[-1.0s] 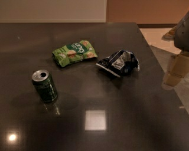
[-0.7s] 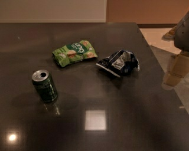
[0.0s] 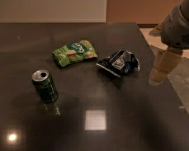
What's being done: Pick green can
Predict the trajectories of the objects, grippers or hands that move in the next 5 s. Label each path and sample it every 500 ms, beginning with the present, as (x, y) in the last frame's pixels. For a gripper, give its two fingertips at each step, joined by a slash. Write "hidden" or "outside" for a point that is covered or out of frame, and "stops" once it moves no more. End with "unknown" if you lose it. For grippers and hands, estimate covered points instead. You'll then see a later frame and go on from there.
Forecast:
green soda can: (45, 86) (45, 86) (45, 86) (45, 86) (45, 86) (45, 86) (45, 86) (45, 86) (45, 86) (44, 84) (48, 77)
robot gripper: (153, 84)/(150, 34) (128, 79)/(126, 32) (104, 73)/(102, 29) (87, 75)/(82, 33) (73, 79)/(65, 39) (66, 87)/(53, 46) (61, 94)/(43, 54) (58, 97)/(40, 60) (53, 97)/(37, 66) (48, 89)/(39, 70) (51, 82)/(43, 63)

